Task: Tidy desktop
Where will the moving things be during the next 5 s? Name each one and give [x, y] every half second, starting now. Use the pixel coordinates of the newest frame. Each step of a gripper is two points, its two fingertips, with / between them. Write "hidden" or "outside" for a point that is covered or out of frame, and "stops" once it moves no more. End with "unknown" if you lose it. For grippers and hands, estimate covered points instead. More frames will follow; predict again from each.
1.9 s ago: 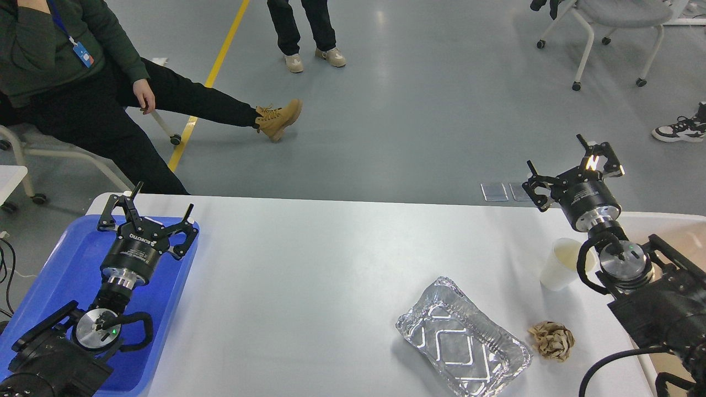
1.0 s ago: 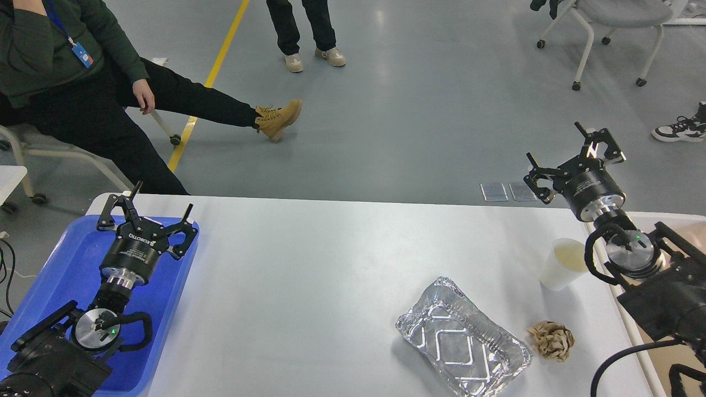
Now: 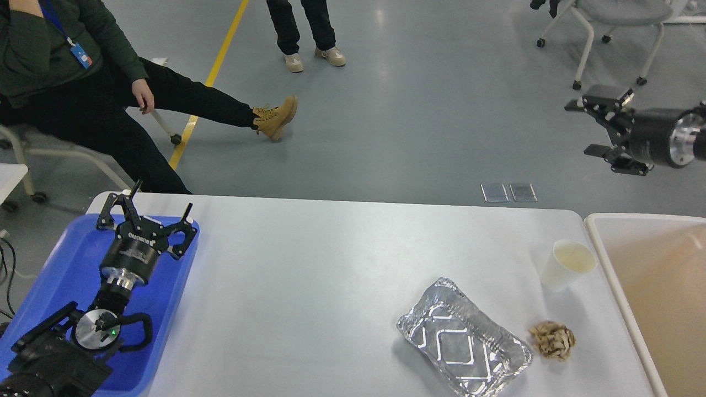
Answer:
white paper cup: [566, 265] [566, 265] [566, 265] [566, 265] [566, 265] [566, 265] [566, 265] [566, 265] [566, 265] [573, 265] [580, 266]
robot's right gripper: [564, 89]/[577, 130] [558, 147]/[603, 161] [567, 174]/[619, 161] [560, 209]/[612, 197] [549, 194]/[600, 187] [580, 210]/[630, 197] [575, 225]/[620, 213] [558, 239]/[600, 227] [558, 249]/[594, 239] [574, 256]/[584, 253] [578, 258]/[578, 258]

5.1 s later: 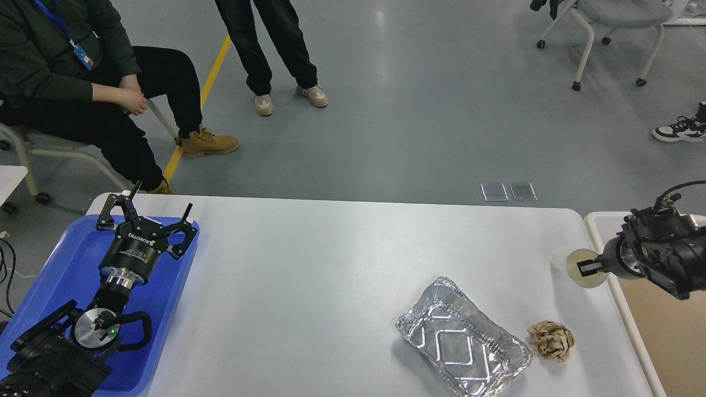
white paper cup: [580, 266] [587, 259] [613, 232] [641, 183] [699, 109] hidden hidden [681, 291] [655, 325] hidden hidden
robot's right gripper: [577, 258]/[577, 258] [580, 251]/[580, 251] [610, 226]/[610, 226] [642, 175]/[642, 175] outside outside outside [694, 295]/[694, 295] [692, 300]/[694, 346] [699, 256]/[703, 301] outside

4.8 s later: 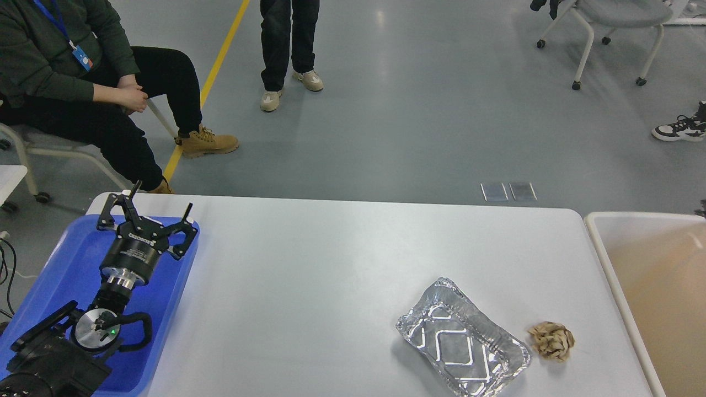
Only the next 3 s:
robot's right gripper: [705, 205]/outside [695, 140]/outside [610, 122]/[652, 151] [540, 133]/[589, 151] [473, 181]/[524, 187] [476, 213]/[533, 209] [504, 237]/[566, 231]

